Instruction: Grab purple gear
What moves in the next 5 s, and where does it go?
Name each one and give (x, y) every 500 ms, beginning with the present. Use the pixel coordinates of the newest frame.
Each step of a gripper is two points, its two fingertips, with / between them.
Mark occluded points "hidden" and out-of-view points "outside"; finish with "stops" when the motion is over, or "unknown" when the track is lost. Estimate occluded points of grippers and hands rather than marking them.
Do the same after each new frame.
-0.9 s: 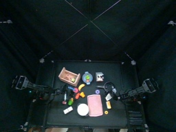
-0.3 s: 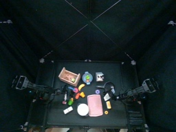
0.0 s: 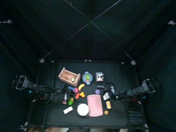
right gripper: (104, 99)/(111, 90) (102, 98)/(109, 91) (99, 98)/(106, 91) (98, 98)/(105, 91) (97, 98)/(104, 91) (96, 98)/(103, 91) (96, 97)/(103, 91) (96, 97)/(103, 91) (95, 98)/(103, 91) (93, 97)/(101, 91) (93, 97)/(101, 91)

